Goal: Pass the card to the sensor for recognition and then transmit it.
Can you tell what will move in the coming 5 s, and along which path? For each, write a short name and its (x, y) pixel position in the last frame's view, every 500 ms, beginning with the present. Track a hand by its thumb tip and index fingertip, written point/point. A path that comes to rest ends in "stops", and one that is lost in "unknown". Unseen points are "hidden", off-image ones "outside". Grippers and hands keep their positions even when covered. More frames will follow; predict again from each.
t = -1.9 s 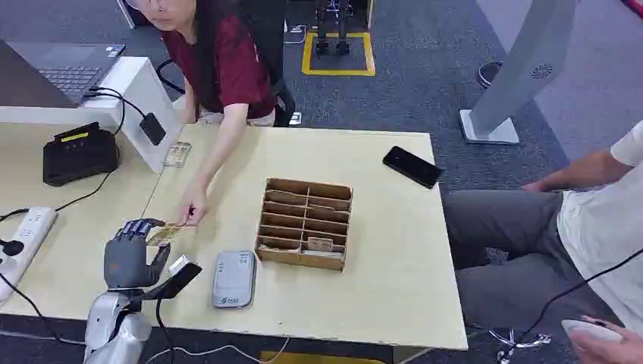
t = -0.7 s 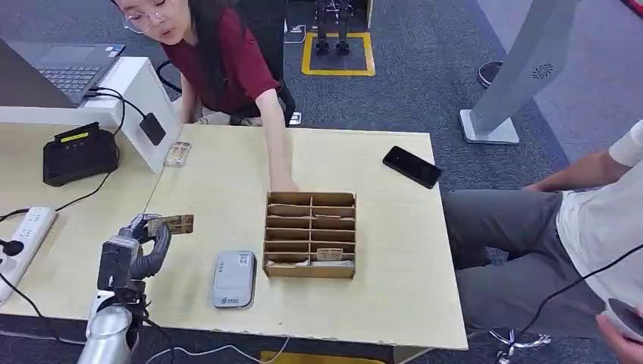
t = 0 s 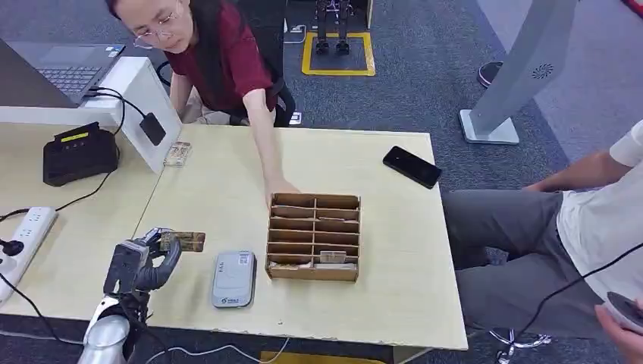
yellow patterned card: (183, 241) (188, 260) (188, 263) (194, 264) (208, 266) (217, 267) (217, 266) (219, 265) stops
white handheld controller: (625, 313) (631, 304) (627, 289) (620, 278) (611, 274) (604, 277) (597, 280) (588, 284) (581, 286) (576, 290) (570, 293)
left robot hand: (175, 240)/(169, 232) (182, 258)/(176, 248) (181, 261)/(175, 250) (187, 262)/(181, 251) (201, 264)/(196, 253) (210, 265)/(206, 254) (211, 265)/(206, 254) (214, 266)/(208, 253) (217, 267)/(211, 253) (218, 269)/(211, 255) (219, 272)/(212, 256)
human hand on the right: (639, 301)/(596, 308) (641, 293)/(602, 299) (641, 279)/(603, 282) (626, 264)/(590, 270) (615, 260)/(579, 267) (606, 262)/(572, 271) (599, 264)/(566, 274) (589, 268)/(558, 279) (582, 270)/(552, 283) (575, 271)/(548, 287) (566, 273)/(542, 291)

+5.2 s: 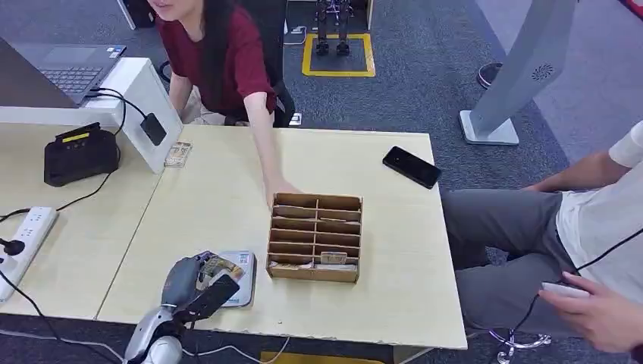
yellow patterned card: (222, 268) (228, 270) (218, 253) (184, 210) (166, 177) (161, 153) (175, 149) stops
white handheld controller: (568, 294) (593, 284) (605, 280) (575, 258) (533, 239) (535, 235) (544, 238) hidden hidden hidden hidden
left robot hand: (219, 274)/(212, 256) (224, 270)/(218, 257) (211, 252)/(203, 244) (177, 213)/(166, 207) (161, 181)/(151, 174) (160, 157)/(151, 148) (180, 161)/(164, 137) (205, 184)/(166, 126) (223, 233)/(201, 170) (243, 264)/(235, 205) (264, 296)/(270, 241)
human hand on the left: (270, 207)/(287, 213) (270, 207)/(287, 213) (270, 207)/(287, 213) (245, 191)/(262, 203) (193, 160)/(202, 176) (174, 147)/(170, 155) (180, 143)/(179, 153) (185, 145)/(188, 161) (182, 140)/(183, 159) (178, 142)/(176, 159) (175, 144)/(170, 161)
human hand on the right: (564, 274)/(540, 293) (599, 270)/(561, 277) (611, 265)/(573, 271) (579, 243)/(548, 250) (544, 230)/(512, 232) (546, 229)/(513, 230) (554, 231)/(518, 232) outside outside outside outside

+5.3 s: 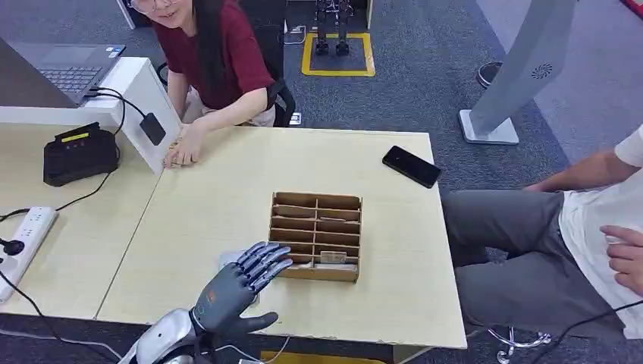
tan printed card: (288, 263) (288, 263) (288, 263) (288, 263) (288, 263) (288, 263) (288, 263) (288, 263) (288, 265) (288, 264) (266, 230)
white handheld controller: (625, 239) (611, 244) (613, 241) (613, 239) (611, 237) (606, 234) (604, 235) (604, 236) (602, 238) hidden hidden
left robot hand: (276, 316)/(291, 262) (278, 304)/(296, 256) (276, 289)/(293, 239) (281, 291)/(295, 239) (283, 293)/(296, 239) (285, 294)/(299, 240) (289, 295)/(303, 241) (291, 288)/(303, 240) (288, 273)/(294, 257) (288, 268)/(291, 260) (264, 233)/(264, 222)
human hand on the left: (173, 146)/(166, 163) (184, 176)/(180, 187) (184, 172)/(181, 184) (185, 172)/(183, 183) (186, 172)/(184, 183) (185, 171)/(183, 182) (182, 170)/(180, 180) (183, 163)/(181, 173) (177, 150)/(171, 165) (169, 149)/(166, 163) (163, 149)/(165, 163)
human hand on the right: (631, 226)/(602, 228) (616, 232)/(586, 235) (619, 230)/(591, 233) (620, 228)/(592, 230) (617, 225)/(588, 227) (611, 222)/(581, 224) (609, 224)/(580, 226) (609, 227)/(580, 230) (607, 230)/(579, 233) outside outside

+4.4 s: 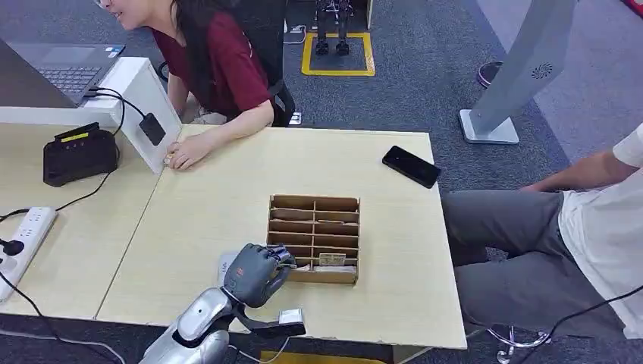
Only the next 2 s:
tan printed card: (288, 265) (284, 258) (193, 117) (186, 132) (179, 147)
white handheld controller: hidden hidden (638, 219) (597, 249) (556, 280)
left robot hand: (289, 269)/(293, 262) (282, 263)/(282, 252) (189, 113)/(189, 99) (186, 130)/(184, 118) (182, 148)/(180, 137)
human hand on the left: (171, 149)/(167, 162) (161, 151)/(164, 165) (172, 144)/(171, 157) (177, 145)/(176, 156) (183, 147)/(182, 155)
human hand on the right: outside outside (641, 216)/(634, 226) (595, 241)/(585, 256) (548, 266)/(535, 286)

